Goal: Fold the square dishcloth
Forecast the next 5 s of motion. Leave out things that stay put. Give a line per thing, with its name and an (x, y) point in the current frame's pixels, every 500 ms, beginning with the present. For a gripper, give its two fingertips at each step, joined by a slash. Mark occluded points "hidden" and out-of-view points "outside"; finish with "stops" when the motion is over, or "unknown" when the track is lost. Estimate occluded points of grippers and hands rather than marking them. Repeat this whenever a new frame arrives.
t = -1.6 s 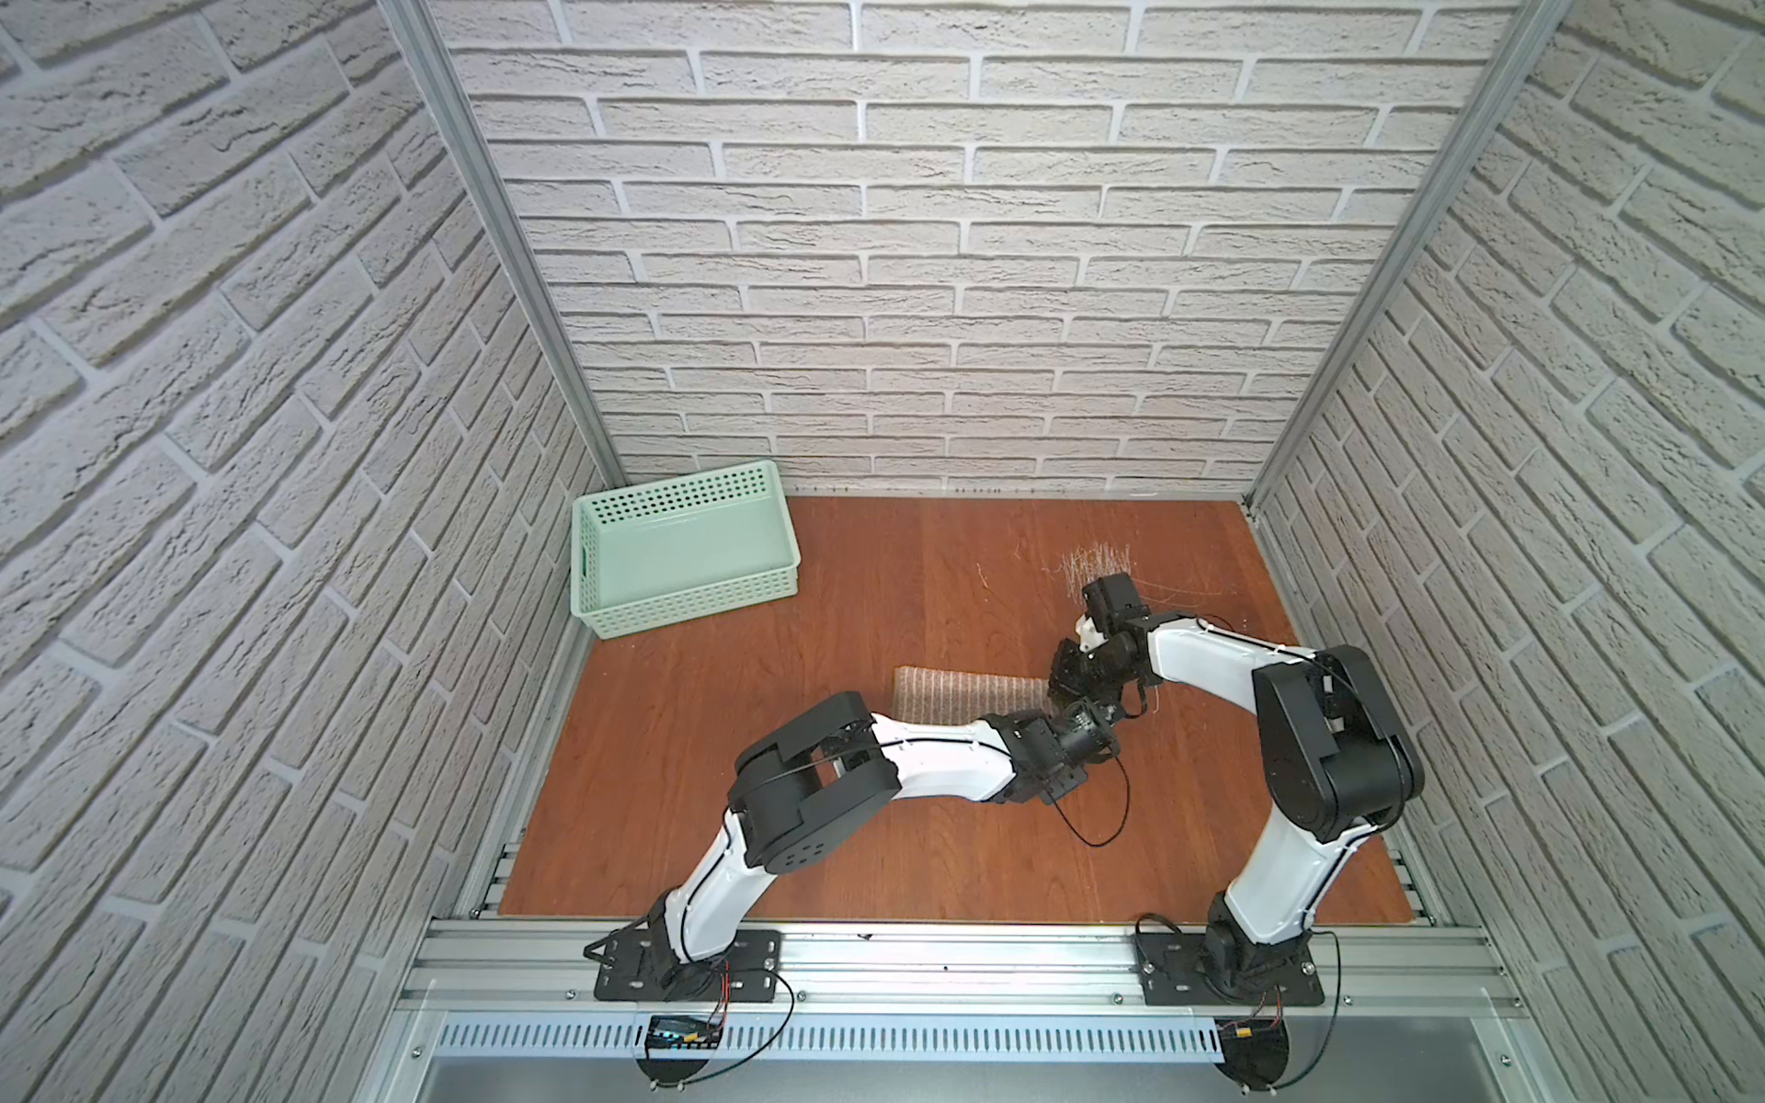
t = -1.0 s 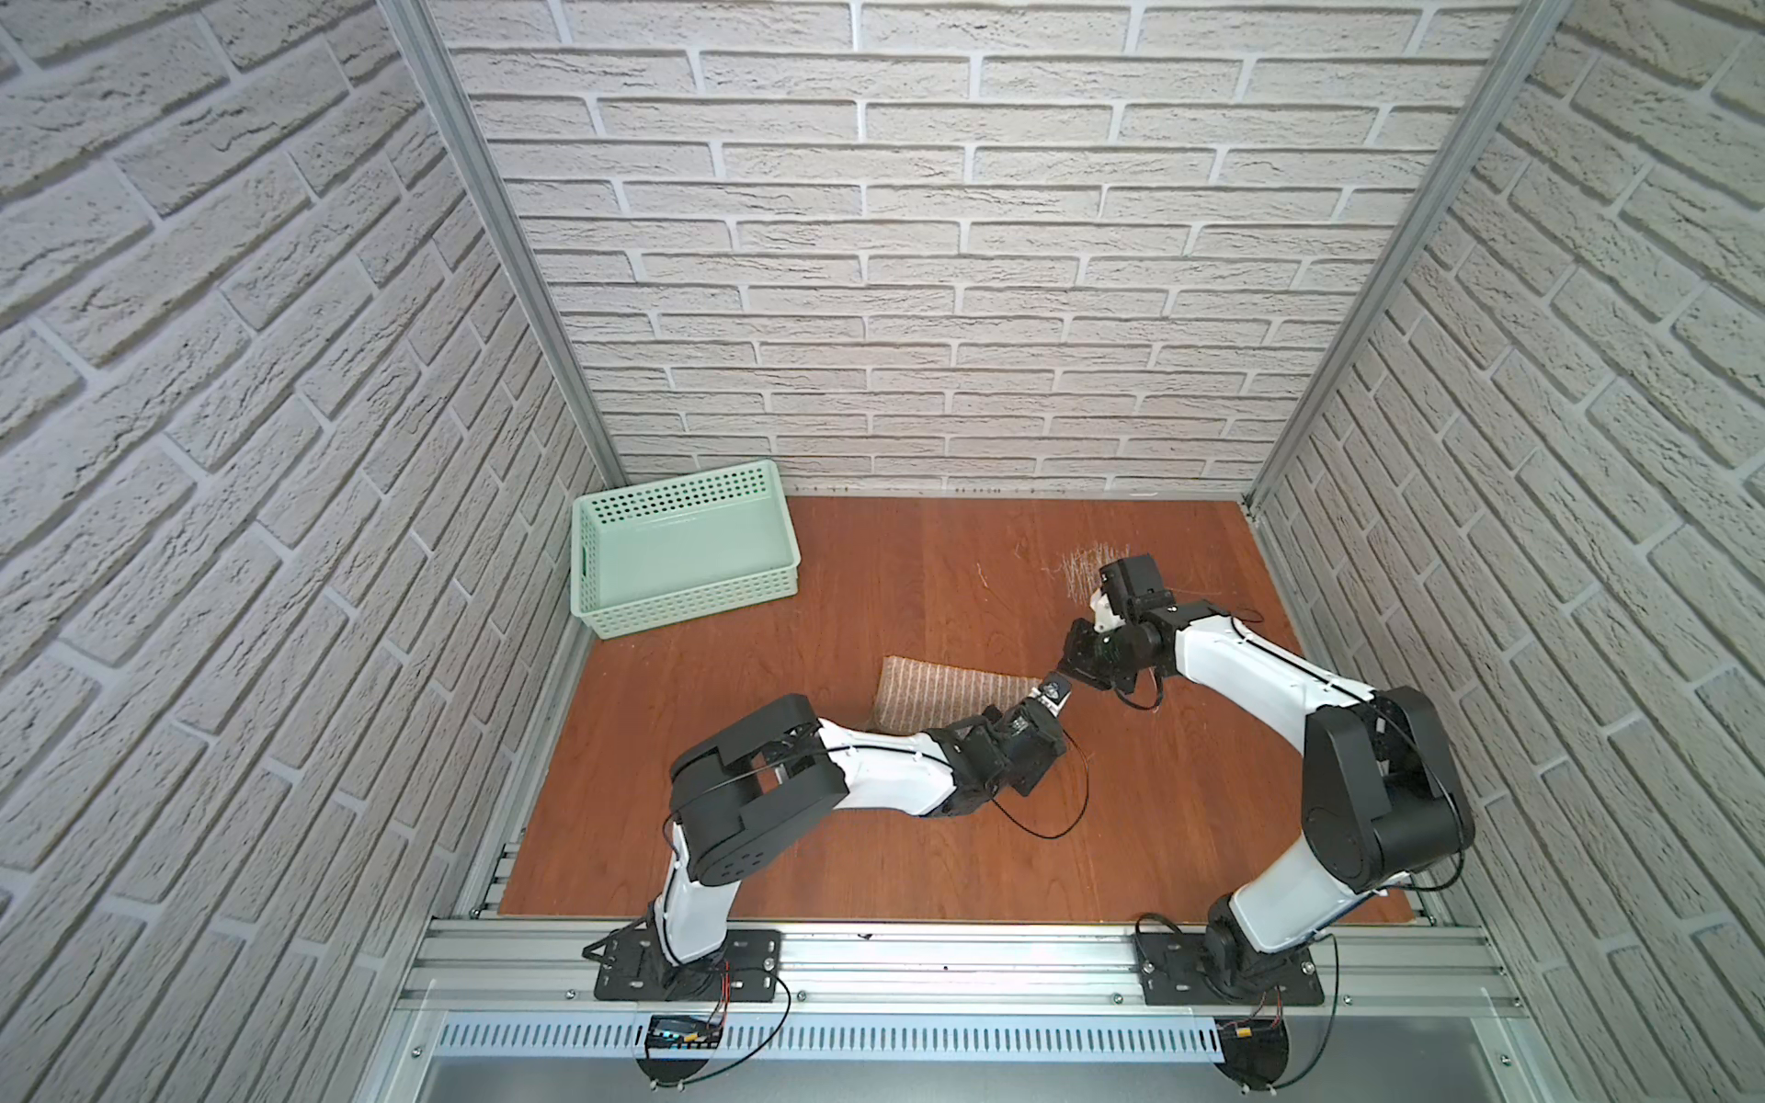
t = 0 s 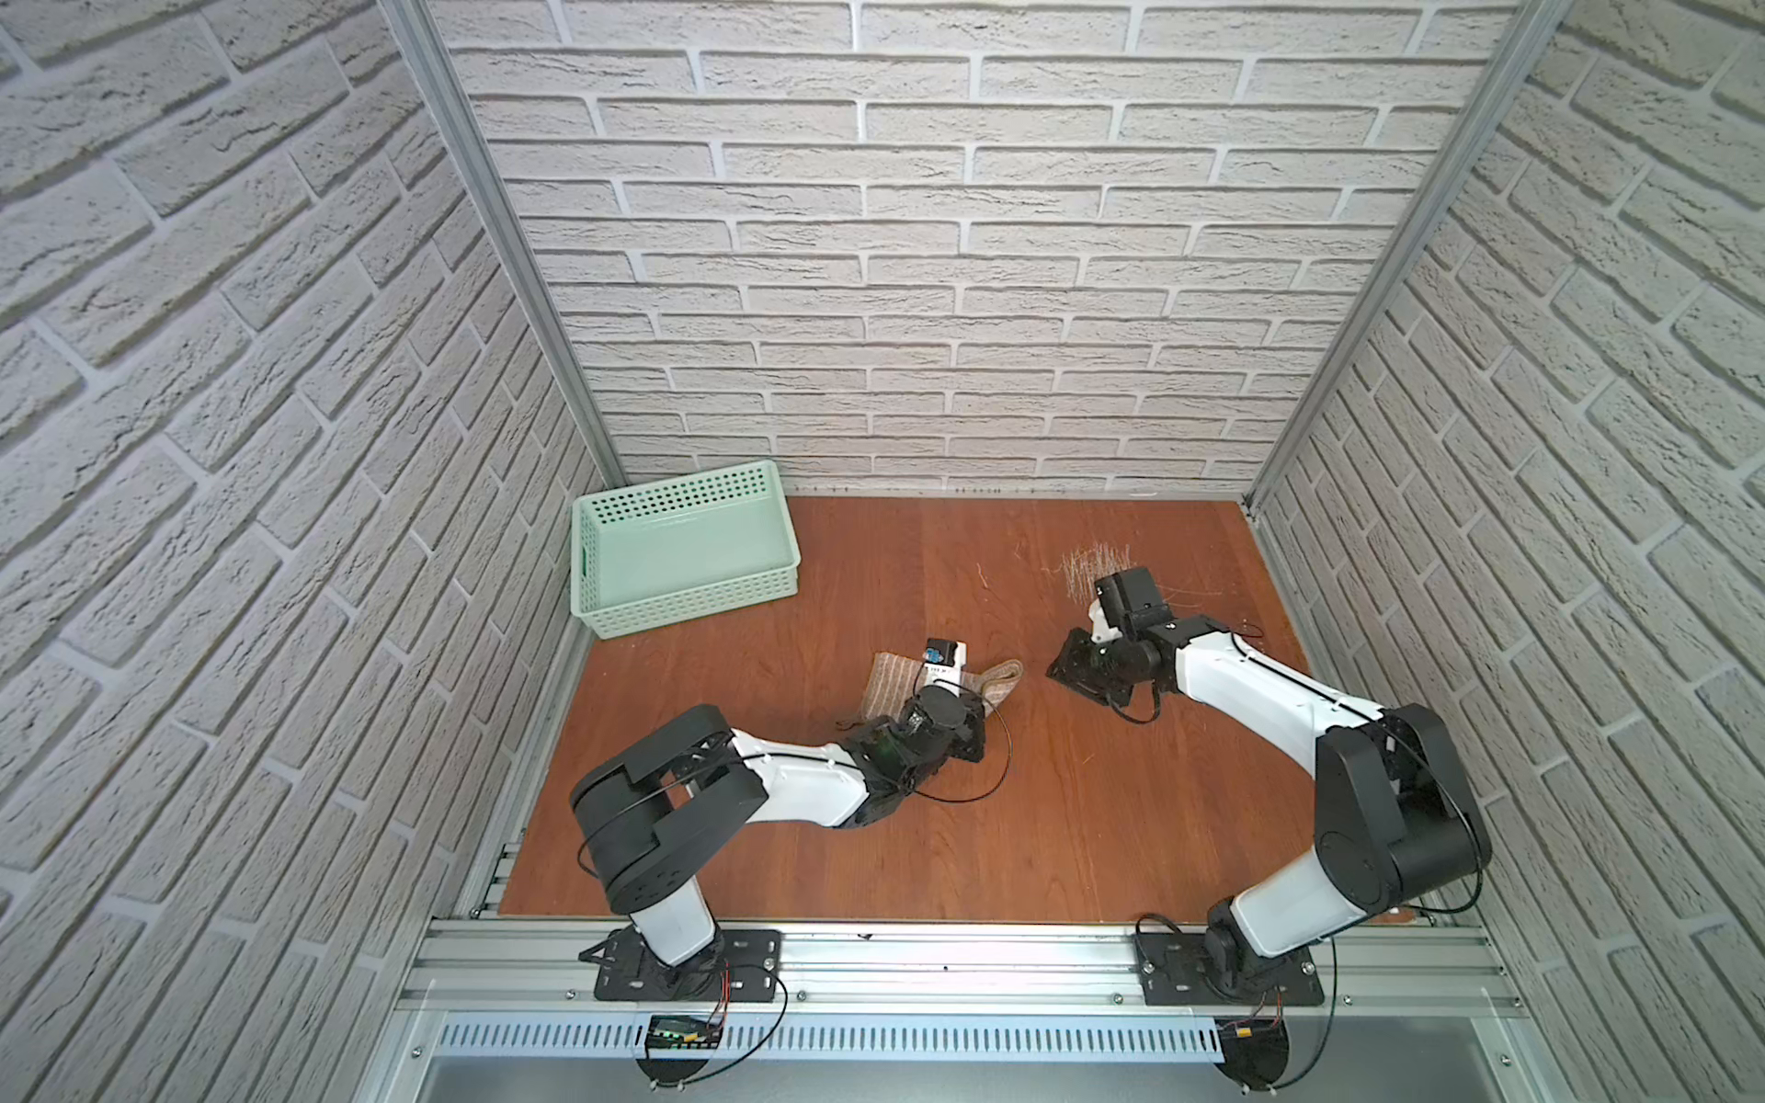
striped dishcloth: (932, 692) (906, 688) (879, 685) (882, 690) (891, 698) (895, 701) (899, 703) (899, 703) (899, 703) (905, 703) (949, 703)
robot's left gripper: (982, 698)/(983, 699) (937, 690)/(938, 690) (901, 684)/(902, 683) (931, 693)/(932, 693) (945, 708)/(962, 705) (936, 702)/(966, 698) (829, 682)/(864, 665) (779, 720)/(816, 701) (784, 730)/(817, 714) (792, 719)/(818, 707) (860, 706)/(864, 705)
robot's right gripper: (1048, 673)/(1067, 683) (1050, 669)/(1070, 678) (1013, 651)/(1033, 659) (966, 651)/(1005, 665) (969, 689)/(1005, 715) (966, 683)/(998, 708) (959, 693)/(991, 716) (957, 707)/(984, 725) (966, 721)/(973, 725) (969, 723)/(970, 724) (1025, 721)/(1028, 721)

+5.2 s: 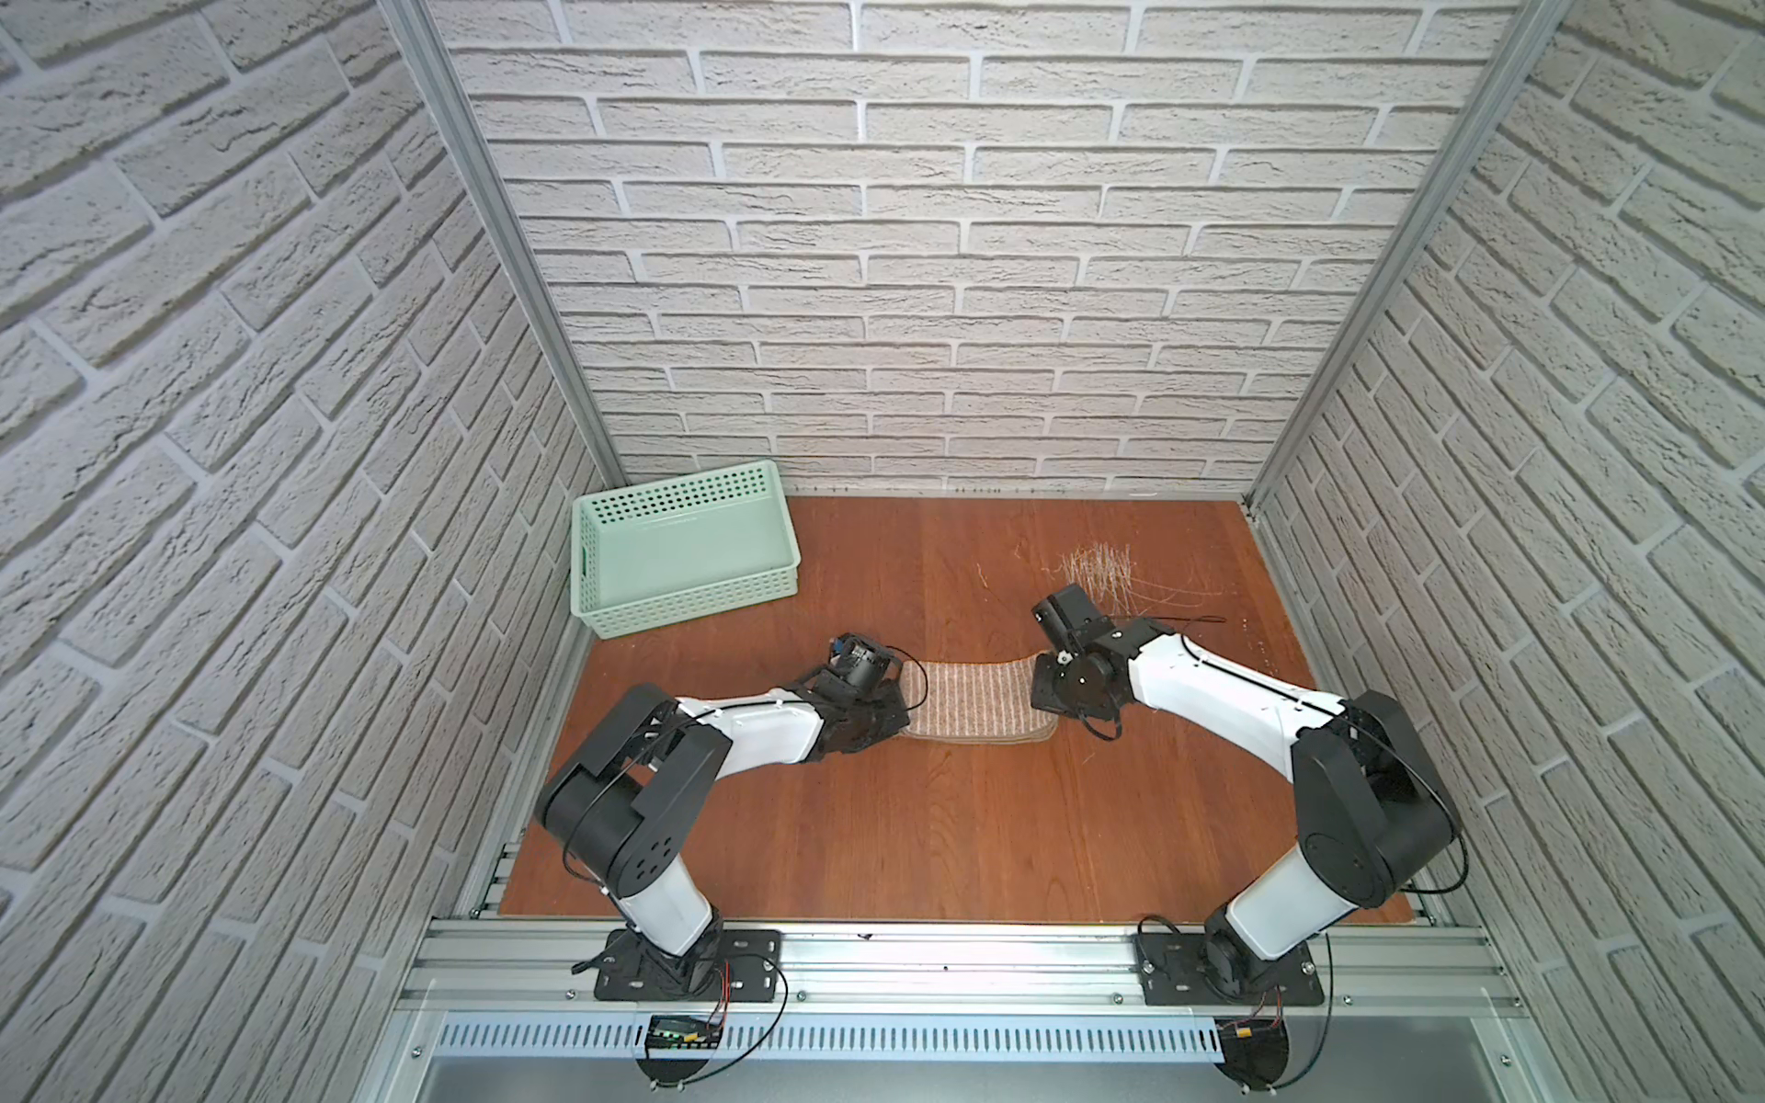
striped dishcloth: (979, 700) (971, 700) (966, 700) (961, 700) (958, 700) (957, 700) (954, 700) (937, 702) stops
robot's left gripper: (898, 713)/(898, 713) (911, 713)/(911, 713) (917, 711)/(917, 711) (918, 711)/(918, 711) (918, 711)/(918, 711) (919, 711)/(919, 711) (916, 711)/(916, 711) (889, 713)/(897, 707) (882, 716)/(885, 713) (864, 716)/(867, 714) (907, 666)/(911, 664)
robot's right gripper: (1051, 700)/(1053, 701) (1014, 695)/(1016, 695) (962, 698)/(965, 698) (945, 693)/(947, 694) (935, 694)/(937, 694) (917, 694)/(933, 696) (918, 679)/(940, 683) (961, 682)/(972, 684) (955, 708)/(959, 709) (947, 721)/(951, 722) (948, 726)/(951, 727)

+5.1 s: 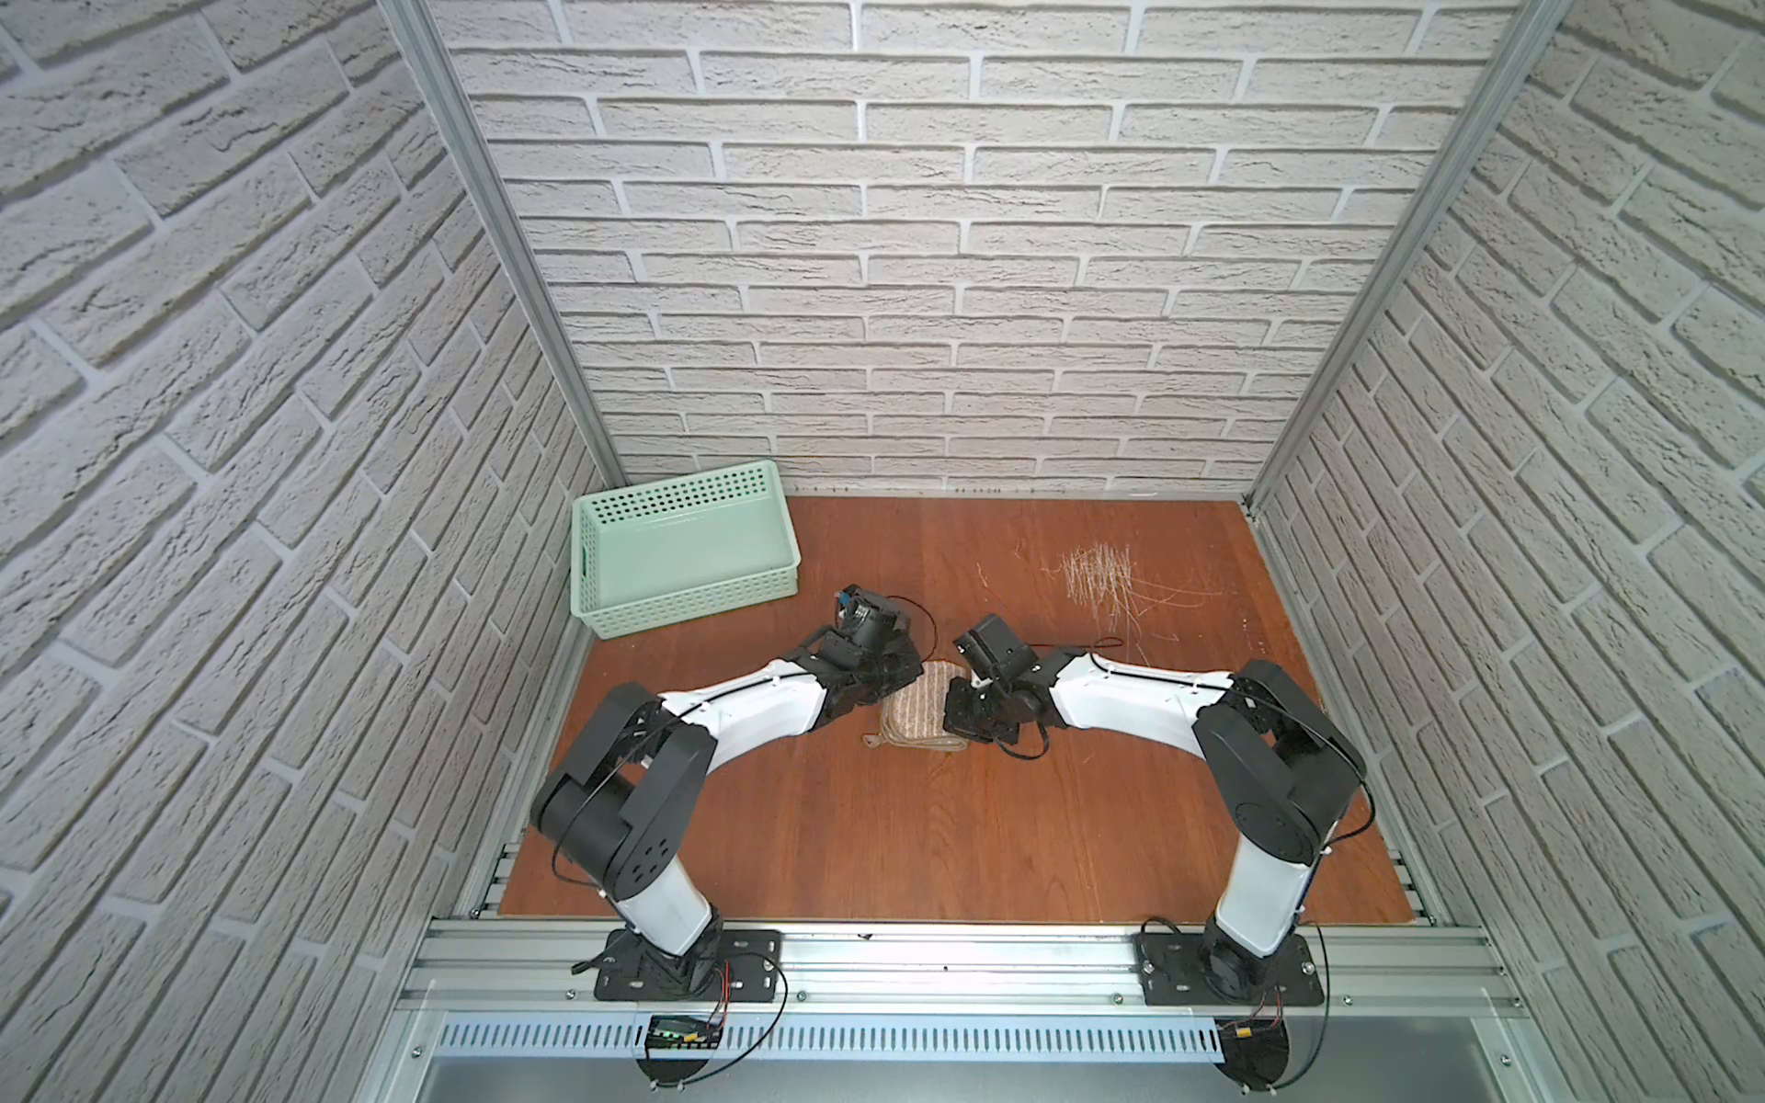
robot's left gripper: (914, 660)/(918, 658) (898, 666)/(899, 665) (894, 662)/(902, 657) (904, 678)/(913, 674) (895, 715)/(903, 712) (889, 711)/(908, 703) (838, 661)/(899, 643) (709, 654)/(782, 627) (634, 666)/(704, 636) (634, 657)/(702, 633) (669, 647)/(733, 636)
robot's right gripper: (948, 726)/(951, 727) (948, 726)/(951, 727) (951, 728)/(955, 729) (938, 666)/(944, 667) (947, 676)/(953, 677) (960, 667)/(965, 668) (1020, 615)/(1052, 620) (1118, 613)/(1186, 623) (1180, 612)/(1256, 635) (1182, 643)/(1249, 665) (1149, 639)/(1213, 651)

